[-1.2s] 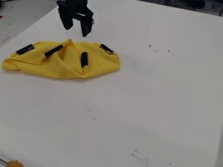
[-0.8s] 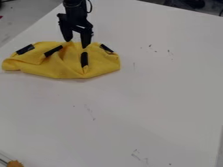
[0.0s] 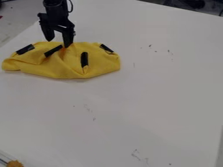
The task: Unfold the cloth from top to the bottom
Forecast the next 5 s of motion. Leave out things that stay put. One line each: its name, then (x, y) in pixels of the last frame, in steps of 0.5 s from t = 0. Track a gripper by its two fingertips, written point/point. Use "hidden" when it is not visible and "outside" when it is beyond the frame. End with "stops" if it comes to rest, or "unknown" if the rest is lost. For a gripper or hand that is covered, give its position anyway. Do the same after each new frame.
yellow cloth with black tape: (63, 60) (63, 60) (63, 60) (63, 60) (63, 60) (62, 61) (62, 62) (58, 68) (52, 72) (48, 76) (47, 79)
black robot gripper: (49, 41)/(67, 47) (48, 41)/(65, 47) (49, 41)/(67, 47) (54, 46)/(64, 50) (57, 47)/(60, 48) (55, 52)/(59, 53) (54, 62)/(58, 63) (42, 86)/(45, 88) (27, 100)/(31, 102) (17, 98)/(25, 105) (14, 93)/(28, 104)

